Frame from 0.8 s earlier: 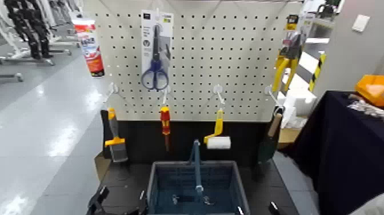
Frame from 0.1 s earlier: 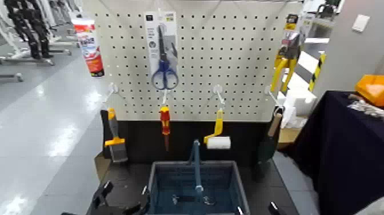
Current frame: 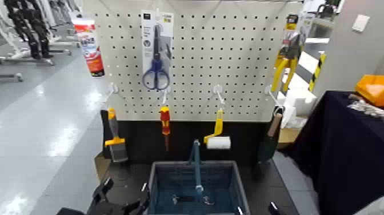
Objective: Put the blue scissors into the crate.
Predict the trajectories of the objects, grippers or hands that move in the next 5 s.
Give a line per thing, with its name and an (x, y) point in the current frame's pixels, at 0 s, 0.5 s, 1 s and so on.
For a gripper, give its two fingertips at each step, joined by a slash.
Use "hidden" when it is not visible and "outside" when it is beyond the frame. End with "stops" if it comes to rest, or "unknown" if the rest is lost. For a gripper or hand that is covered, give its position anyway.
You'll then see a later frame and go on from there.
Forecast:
blue scissors in white packaging: (157, 51) (169, 50) (165, 51) (160, 51) (160, 52) (161, 51) (165, 51) (162, 51) (164, 47) (165, 46) (160, 26)
robot's left gripper: (112, 183)/(147, 188) (116, 160)/(148, 169) (122, 134)/(149, 145) (127, 112)/(151, 124) (132, 89)/(155, 104) (142, 73)/(163, 91) (151, 56)/(171, 76) (159, 51)/(171, 62) (165, 51)/(166, 52) (165, 49)/(165, 50) (161, 27)/(161, 28)
robot's right gripper: (238, 213)/(271, 207) (237, 213)/(270, 207) (236, 212)/(269, 206) (235, 210)/(268, 204) (235, 209)/(267, 202) (234, 208)/(267, 202) stops

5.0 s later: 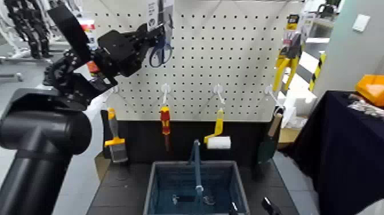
blue scissors in white packaging: (160, 26) (163, 28) (169, 79) (173, 127) (174, 158) (178, 168) (179, 174) (180, 191) (180, 209) stops
robot's left gripper: (161, 27)/(161, 28) (163, 27)/(164, 28) (169, 69)/(169, 69) (174, 130)/(175, 130) (176, 159)/(176, 160) (179, 169)/(179, 169) (180, 171)/(180, 171) (175, 169)/(183, 174) (153, 156)/(175, 169) (115, 187)/(151, 196) (105, 206)/(143, 211)
robot's right gripper: (232, 209)/(264, 202) (232, 209)/(264, 203) (233, 209)/(265, 203) (233, 210)/(265, 203) (233, 210)/(265, 204) (233, 210)/(264, 204) (233, 210)/(264, 204) (233, 210)/(264, 204) (233, 211)/(265, 205) (237, 212)/(270, 207) (239, 214)/(272, 208)

